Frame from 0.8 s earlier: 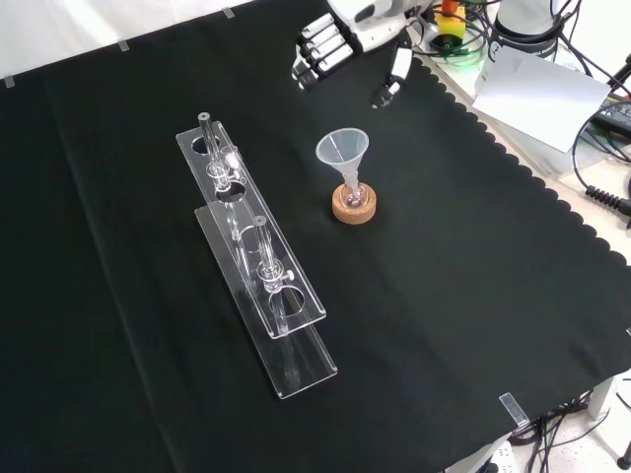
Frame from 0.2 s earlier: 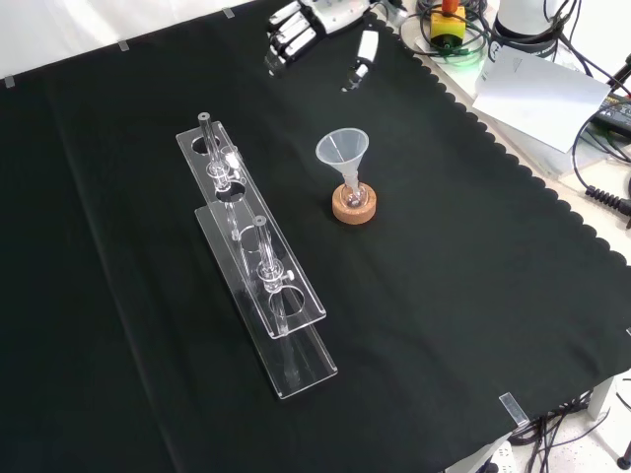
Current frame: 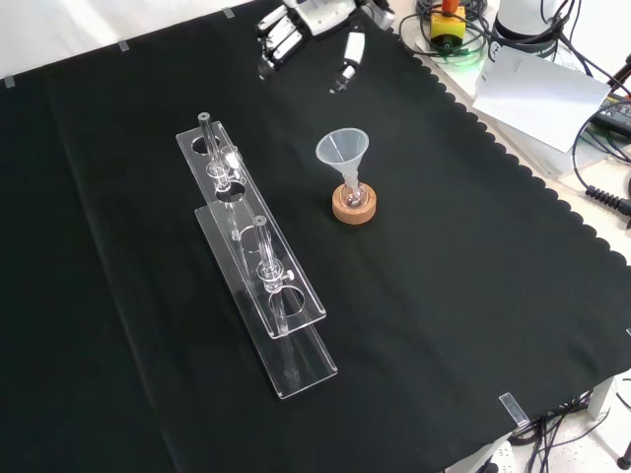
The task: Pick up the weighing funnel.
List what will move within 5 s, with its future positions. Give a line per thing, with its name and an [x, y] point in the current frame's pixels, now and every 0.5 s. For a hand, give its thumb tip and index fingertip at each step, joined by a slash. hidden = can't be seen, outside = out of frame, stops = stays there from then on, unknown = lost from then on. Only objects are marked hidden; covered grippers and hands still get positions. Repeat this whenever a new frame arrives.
white five-fingered robot hand: [331, 92]/[262, 79] [301, 100]/[238, 90] [271, 108]/[213, 102] [258, 129]/[207, 120] [251, 144]/[206, 134] [253, 149]/[211, 141] [253, 152]/[215, 144] [253, 156]/[217, 148] [252, 159]/[218, 151] stops

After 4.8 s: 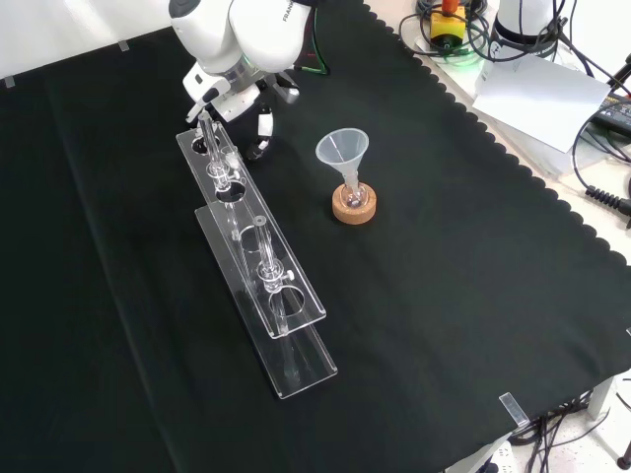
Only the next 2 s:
small clear glass weighing funnel: [231, 159] [235, 158] [240, 158] [239, 157] [232, 143]
robot's hand: [230, 160] [231, 163] [237, 162] [236, 161] [229, 147]

